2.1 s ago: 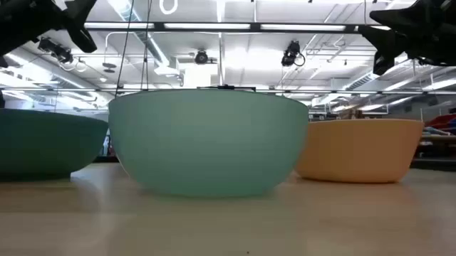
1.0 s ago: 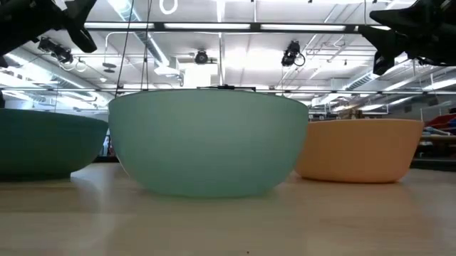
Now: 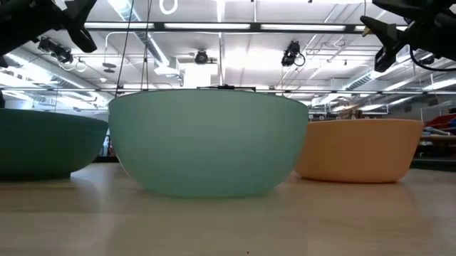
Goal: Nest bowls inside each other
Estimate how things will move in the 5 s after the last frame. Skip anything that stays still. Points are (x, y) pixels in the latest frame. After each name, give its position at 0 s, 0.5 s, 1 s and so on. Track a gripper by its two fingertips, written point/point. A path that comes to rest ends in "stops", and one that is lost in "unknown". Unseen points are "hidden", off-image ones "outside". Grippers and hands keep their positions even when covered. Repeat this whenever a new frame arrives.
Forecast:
robot's left gripper: outside outside outside outside (167, 56)/(167, 48) (163, 102)/(157, 102) (156, 108)/(145, 110) (166, 104)/(152, 107) (173, 110)/(160, 114) (172, 140)/(159, 144) (171, 143)/(171, 143)
robot's right gripper: (371, 4)/(361, 18) outside/(365, 13) outside/(364, 14) (345, 17)/(340, 30) (317, 4)/(314, 24) outside (333, 7)/(332, 21) (331, 10)/(330, 24) stops

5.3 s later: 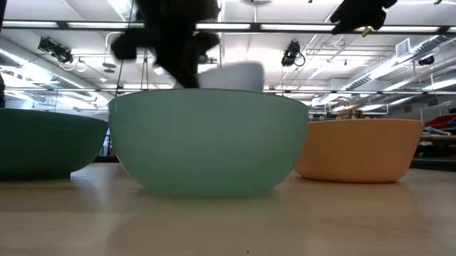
light green bowl: (209, 142) (202, 143) (196, 144) (186, 143) (180, 142) (185, 142) (196, 144) (207, 145) stops
translucent pale blue bowl: (219, 92) (209, 93) (198, 94) (187, 86) (180, 79) (185, 87) (196, 101) (207, 115) (209, 117) (209, 117) (207, 128)
robot's left gripper: (200, 91)/(200, 91) outside (153, 54)/(150, 52) (161, 47)/(150, 37) outside outside (177, 56)/(166, 42) outside outside (300, 19)/(301, 6) (277, 78)/(279, 69)
robot's right gripper: (332, 23)/(334, 33) (342, 40)/(346, 47) (342, 39)/(345, 47) (342, 39)/(345, 47) (341, 41)/(345, 49) (340, 47)/(343, 54) (339, 49)/(342, 56) (343, 48)/(344, 56) stops

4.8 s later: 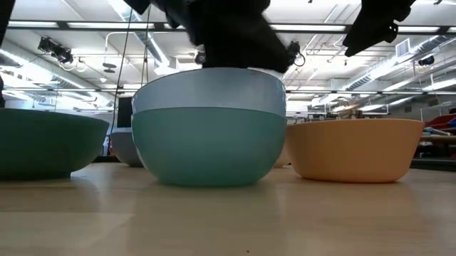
translucent pale blue bowl: (209, 117) (207, 128) (207, 128) (207, 128) (207, 128) (207, 128) (208, 127) (208, 125) stops
orange bowl: (353, 150) (353, 150) (353, 150) (353, 150) (360, 150) (324, 66) (277, 33) (244, 73) (211, 112) stops
robot's left gripper: (286, 64)/(288, 54) (292, 0)/outside outside (110, 1)/outside outside stops
robot's right gripper: (344, 46)/(346, 54) (346, 46)/(347, 55) (434, 73)/(412, 87) (426, 106)/(396, 109) (417, 151)/(397, 148) (378, 82)/(378, 82) outside (244, 35)/(244, 36) (246, 24)/(237, 34) (428, 16)/(412, 30) outside

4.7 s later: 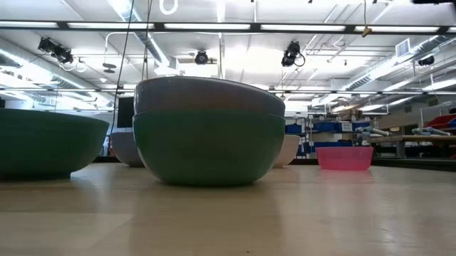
salmon pink bowl: hidden hidden hidden (420, 87) (327, 40) (248, 32) (224, 76) (215, 99) (214, 104) stops
robot's left gripper: outside outside outside outside outside outside outside (69, 19)/(66, 16) (46, 84)/(44, 81) (22, 87)/(17, 83) (12, 110)/outside
robot's right gripper: outside outside outside outside outside outside (241, 42)/(238, 49) outside outside outside outside

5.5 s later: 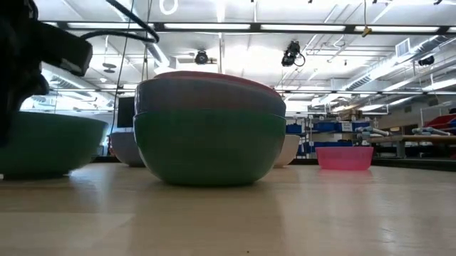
salmon pink bowl: (214, 105) (214, 105) (214, 105) (214, 105) (213, 103) (209, 94) (210, 95) stops
dark green bowl: (35, 144) (82, 130) (129, 116) (163, 102) (180, 79) (191, 66) (205, 73) (212, 80) stops
robot's left gripper: outside (78, 105)/(78, 105) (139, 105)/(139, 105) (171, 97)/(171, 97) (188, 56)/(188, 56) (181, 18)/(181, 18) (197, 45)/(192, 34) (145, 68)/(141, 69) (148, 116)/(145, 117) (153, 122)/(150, 122) (156, 124)/(154, 123)

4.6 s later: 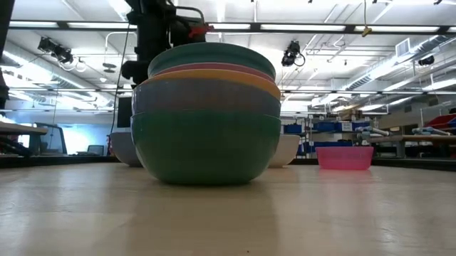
dark green bowl: (212, 80) (212, 80) (212, 80) (212, 80) (212, 80) (212, 80) (210, 81) (207, 81) (203, 82) stops
gray bowl: (141, 149) (141, 149) (141, 149) (141, 149) (135, 148) (161, 103) (185, 49) (190, 47) (195, 46) stops
robot's left gripper: (153, 123)/(151, 122) (155, 124)/(154, 123) (150, 125)/(150, 123) (131, 147)/(130, 146) (136, 151)/(136, 151) (163, 106)/(163, 106) (178, 28)/(178, 28) (191, 10)/(191, 9) (194, 32)/(192, 28) outside outside
robot's right gripper: outside outside outside outside outside outside outside/(342, 5) outside/(341, 4) outside/(341, 4) (331, 5)/(333, 11) (323, 3)/(326, 10)

